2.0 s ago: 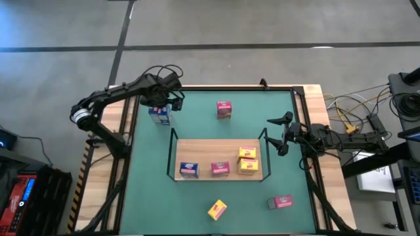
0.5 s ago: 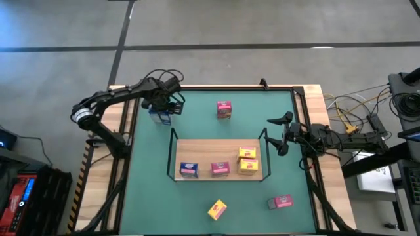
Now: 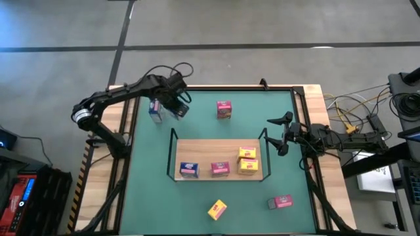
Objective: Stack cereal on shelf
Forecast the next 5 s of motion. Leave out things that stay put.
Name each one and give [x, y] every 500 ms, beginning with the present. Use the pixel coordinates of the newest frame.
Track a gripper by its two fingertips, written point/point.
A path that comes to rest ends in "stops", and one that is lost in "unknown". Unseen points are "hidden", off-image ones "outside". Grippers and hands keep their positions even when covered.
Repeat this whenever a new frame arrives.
blue cereal box: [174, 111] [186, 119] [193, 130] [192, 140] [191, 146] [190, 151] [189, 154] stops
robot's left gripper: [175, 107]/[179, 110] [185, 113]/[187, 118] [190, 127]/[191, 133] [189, 135]/[189, 142] [186, 145]/[186, 151] [188, 144]/[188, 151] [189, 148]/[189, 154] [189, 150]/[189, 157] [189, 149]/[188, 160] [189, 145]/[187, 160] [181, 133]/[184, 149]

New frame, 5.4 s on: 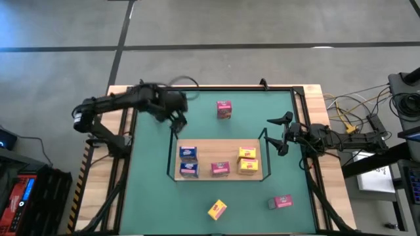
blue cereal box: hidden [156, 111] [156, 111] [156, 111] [156, 111] [157, 111] [162, 110] [175, 109] [188, 118] [192, 129] [191, 137]
robot's left gripper: [166, 113]/[177, 123] [149, 102]/[163, 107] [150, 103]/[165, 106] [148, 104]/[163, 106] [150, 108]/[165, 110] [153, 109]/[162, 110] [159, 108]/[163, 109] [173, 101]/[176, 104] [186, 113]/[187, 118] [190, 124]/[191, 129] [189, 132]/[189, 138]

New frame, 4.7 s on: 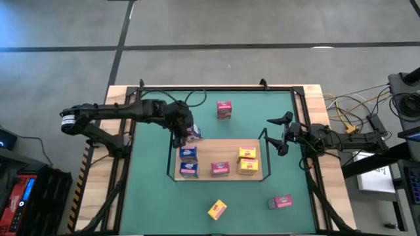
blue cereal box: [193, 133] [190, 140] [188, 143] stops
robot's left gripper: [190, 128]/[191, 133] [188, 136]/[187, 141] [187, 139]/[187, 144] [190, 138]/[189, 144] [190, 137]/[190, 145] [189, 137]/[189, 146] [187, 134]/[187, 144] [181, 126]/[181, 137] [168, 123]/[168, 134] [168, 125]/[169, 135] [170, 117]/[171, 128]

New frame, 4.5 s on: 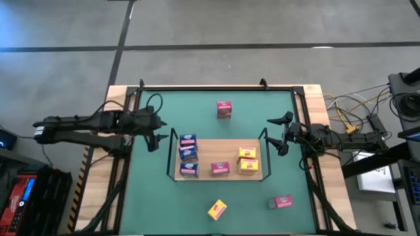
robot's left gripper: [167, 125]/[169, 135] [170, 117]/[171, 128] [173, 116]/[175, 127] [174, 119]/[177, 129] stops
robot's right gripper: [264, 137]/[266, 121] [264, 137]/[266, 121] [264, 137]/[266, 121] [264, 137]/[266, 121] [264, 137]/[266, 121] [264, 137]/[266, 121] [264, 137]/[266, 121] [265, 135]/[266, 122] [268, 123]/[273, 110] [265, 107]/[276, 98] [261, 104]/[274, 96]

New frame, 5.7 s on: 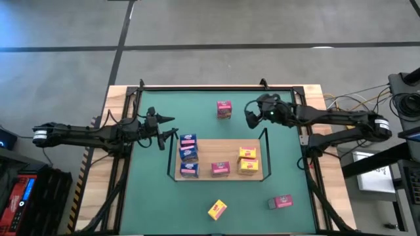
pink cereal box: [224, 109] [224, 109] [224, 109] [224, 109] [224, 109] [224, 109] [224, 109] [224, 110] [223, 116] [220, 126] [220, 138]
robot's right gripper: [245, 109]/[256, 100] [241, 111]/[252, 102] [233, 114]/[241, 101] [228, 111]/[234, 97] [224, 111]/[227, 97] [226, 112]/[225, 97] [225, 113]/[224, 99] [224, 112]/[224, 102] [223, 110]/[223, 103] [221, 124]/[222, 117] [222, 147]/[221, 139]

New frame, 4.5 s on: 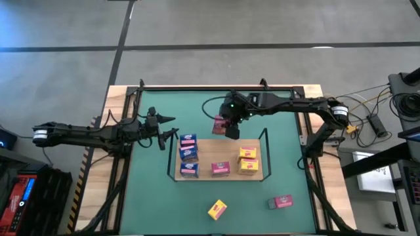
pink cereal box: [220, 126] [220, 138] [219, 149] [219, 151] stops
robot's right gripper: [221, 124]/[222, 117] [222, 147]/[221, 139] [220, 151]/[220, 143] [219, 153]/[219, 146] [219, 154]/[219, 147] [218, 155]/[218, 148] [218, 157]/[218, 145] [220, 158]/[221, 143] [224, 154]/[226, 138] [239, 164]/[241, 148] [256, 180]/[259, 163]

